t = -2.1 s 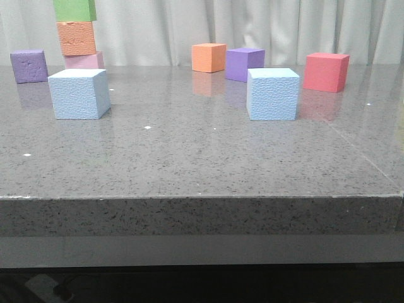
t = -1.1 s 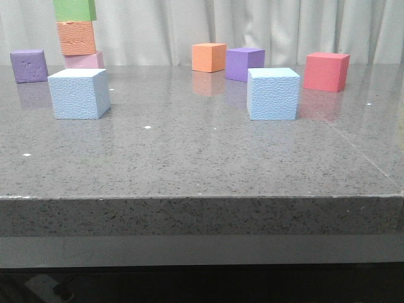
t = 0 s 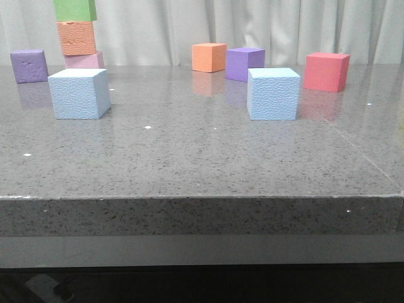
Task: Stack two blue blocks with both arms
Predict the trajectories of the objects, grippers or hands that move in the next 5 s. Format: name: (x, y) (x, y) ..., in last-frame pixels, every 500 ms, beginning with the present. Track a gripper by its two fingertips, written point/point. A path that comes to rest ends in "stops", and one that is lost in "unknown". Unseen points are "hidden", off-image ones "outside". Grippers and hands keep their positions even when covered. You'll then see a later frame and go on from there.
light blue block: (273, 94) (273, 94) (273, 94) (273, 94) (273, 94) (273, 94) (273, 94) (273, 94) (260, 88) (230, 80) (202, 88)
robot's right gripper: outside outside outside outside outside outside (254, 37)/(300, 35) (246, 69)/(288, 70) (246, 90)/(281, 91) (194, 57)/(231, 60) (180, 85)/(217, 88)

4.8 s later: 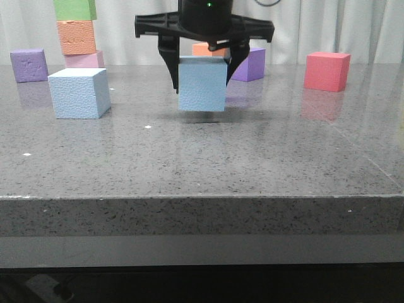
light blue block: (203, 83) (200, 97) stops
robot's left gripper: outside outside outside outside outside outside outside outside outside/(42, 6) (47, 41)/(88, 40) (64, 79)/(102, 80)
robot's right gripper: (180, 77)/(217, 80) (173, 90)/(216, 93) outside outside outside outside stops

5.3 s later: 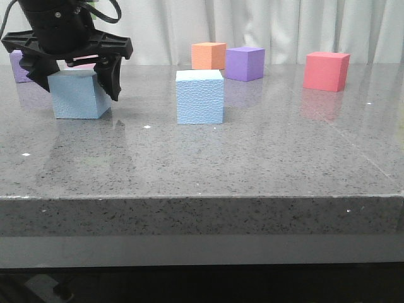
light blue block: (80, 93) (84, 93) (113, 48) (144, 46) (175, 45) (195, 43) (198, 42) (200, 44) (204, 51) stops
robot's left gripper: (68, 94)/(106, 96) (72, 94)/(103, 95) (110, 46)/(132, 49) (188, 5)/(191, 14) (197, 16)/(198, 30) (198, 39)/(199, 53) (201, 36)/(202, 50) (201, 33)/(203, 51) outside/(204, 5) outside outside

